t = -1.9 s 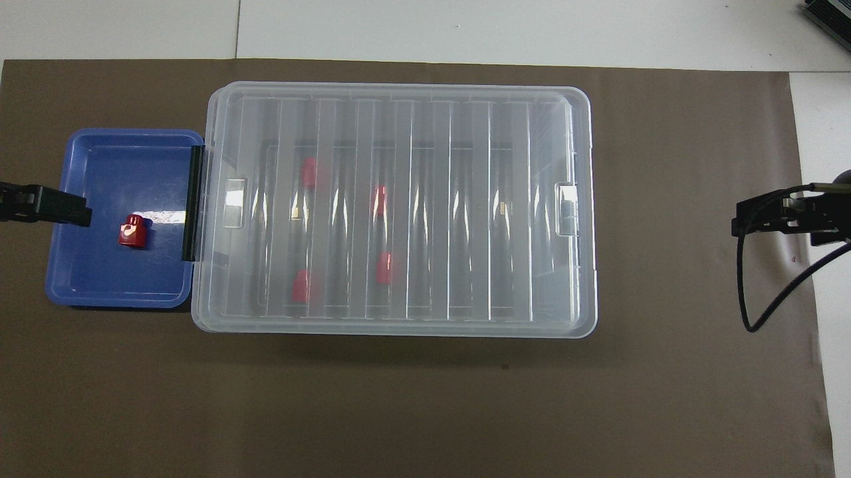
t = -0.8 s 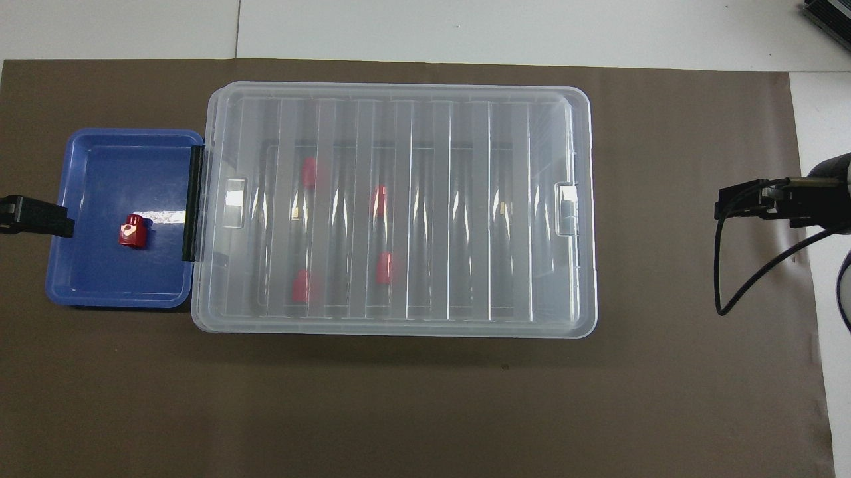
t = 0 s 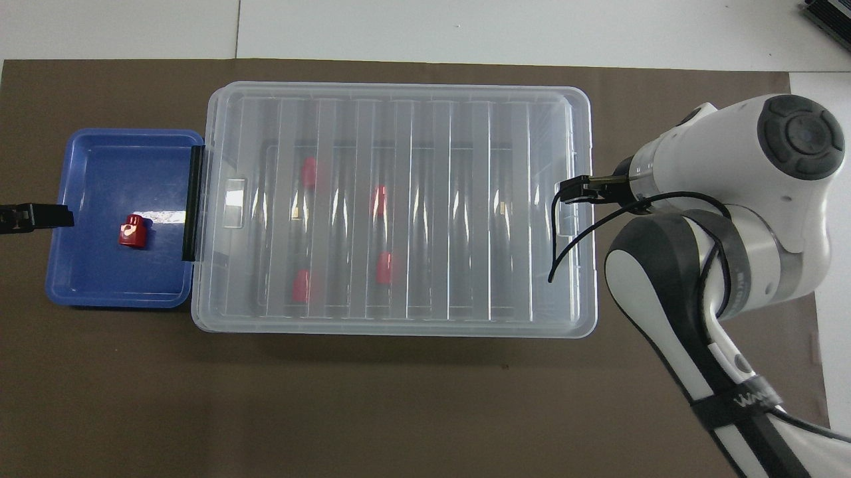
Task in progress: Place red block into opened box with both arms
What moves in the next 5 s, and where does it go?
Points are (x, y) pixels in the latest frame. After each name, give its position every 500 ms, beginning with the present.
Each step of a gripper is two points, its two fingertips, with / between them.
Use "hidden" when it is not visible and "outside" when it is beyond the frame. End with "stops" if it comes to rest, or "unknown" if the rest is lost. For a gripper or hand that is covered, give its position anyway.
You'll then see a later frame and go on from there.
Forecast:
red block: (133, 232) (133, 232) (133, 232) (133, 232) (133, 232) (135, 232) (136, 231) (121, 220) (126, 202) (183, 191) (222, 195)
clear ribbed plastic lid: (396, 208) (396, 208) (400, 208) (426, 208) (452, 207) (474, 207) (494, 207) (507, 207) (517, 208) (531, 208) (532, 208)
robot's left gripper: (62, 216)/outside (92, 217)/(36, 226) (125, 227)/(74, 235) (140, 232)/(92, 239) (141, 231)/(93, 238) (157, 232)/(110, 238) (145, 234)/(127, 236) (132, 227)/(114, 230) (137, 193)/(119, 200) (191, 182)/(173, 193) (246, 187)/(228, 199)
robot's right gripper: (628, 197)/(573, 196) (623, 202)/(570, 199) (637, 196)/(582, 193) (661, 190)/(603, 190) (686, 190)/(628, 188) (710, 191)/(650, 189) (732, 191)/(670, 188) (748, 190)/(685, 188) (758, 192)/(695, 189) (776, 195)/(711, 190) (789, 192)/(722, 185)

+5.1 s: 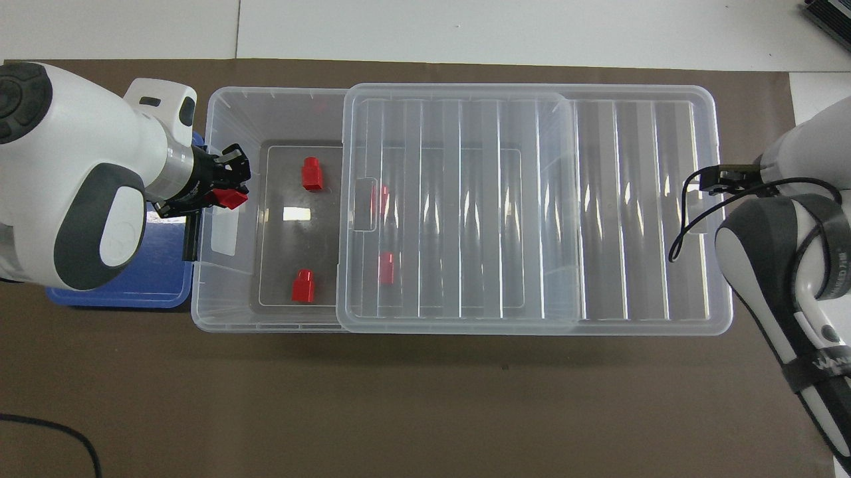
red block: (229, 195) (256, 199) (286, 208) (305, 214) stops
robot's left gripper: (245, 187)/(228, 199) (265, 190)/(248, 201) (298, 206)/(281, 214) (312, 209)/(296, 215) (312, 214)/(296, 220) (314, 211)/(291, 220) (322, 204)/(281, 226) (312, 204)/(268, 228) (291, 198)/(245, 228) (275, 179)/(227, 215) (189, 174)/(125, 203)
robot's right gripper: (792, 193)/(724, 185) (828, 223)/(754, 210) (834, 227)/(760, 213) (822, 235)/(749, 220) stops

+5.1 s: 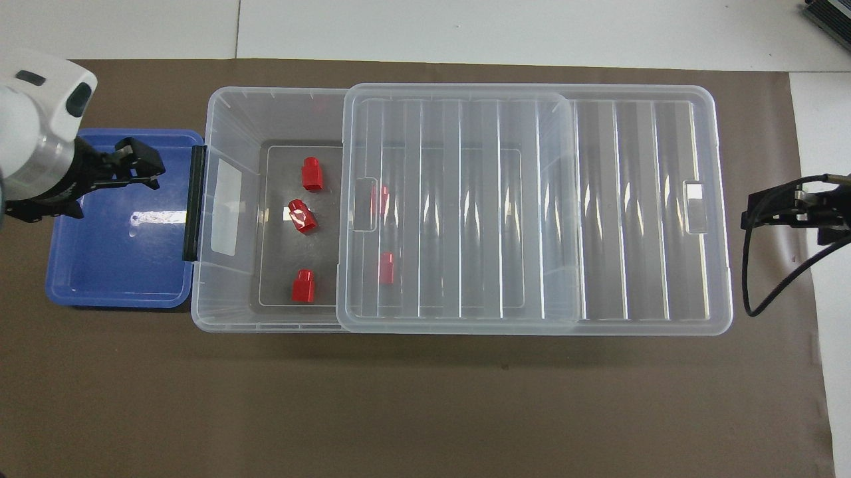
robot's left gripper: (154, 179)/(85, 207) (42, 207)/outside (58, 213)/outside (60, 216)/outside (62, 221)/outside (68, 221)/outside (74, 221)/(0, 232) (70, 219)/outside stops
robot's right gripper: (820, 235)/(748, 221) (820, 236)/(747, 221) (820, 235)/(747, 221) (819, 235)/(747, 221) (819, 233)/(747, 219) (818, 234)/(746, 220) (817, 234)/(745, 220) (816, 234)/(744, 220) (804, 227)/(744, 220) (792, 209)/(789, 210) (758, 190)/(757, 190)

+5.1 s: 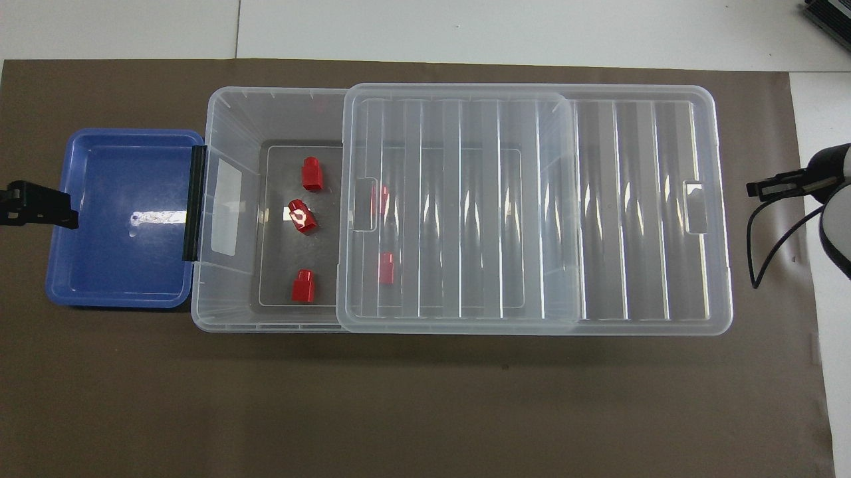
clear ribbed plastic lid: (532, 208) (522, 208) (490, 208) (455, 208) (427, 208) (417, 208) (402, 208) (396, 208) stops
robot's right gripper: (750, 188)/(749, 188) (718, 182)/(718, 182) (676, 179)/(676, 179) (645, 180)/(644, 180) (616, 185)/(616, 185) (606, 186)/(606, 186) (593, 190)/(592, 190) (593, 192)/(592, 192) (592, 192)/(591, 192) (649, 184)/(622, 186) (755, 207)/(685, 205)

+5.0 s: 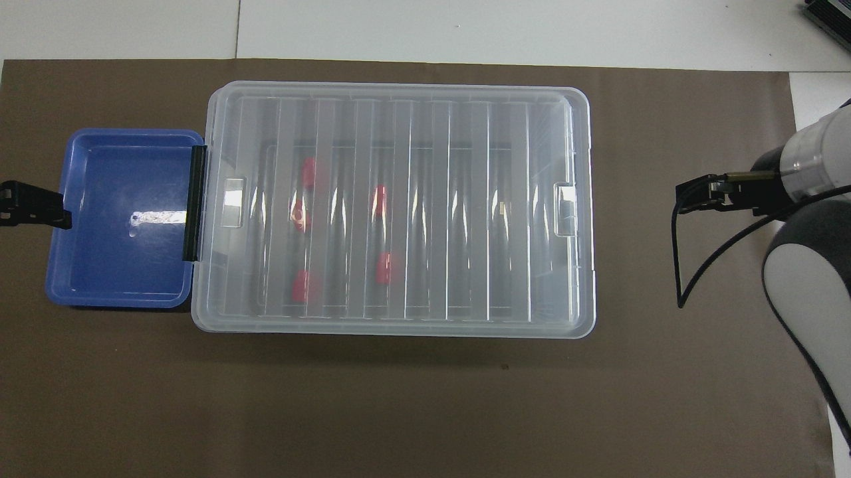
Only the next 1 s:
robot's right gripper: (759, 209)/(688, 207) (799, 226)/(724, 221) (798, 232)/(725, 229)

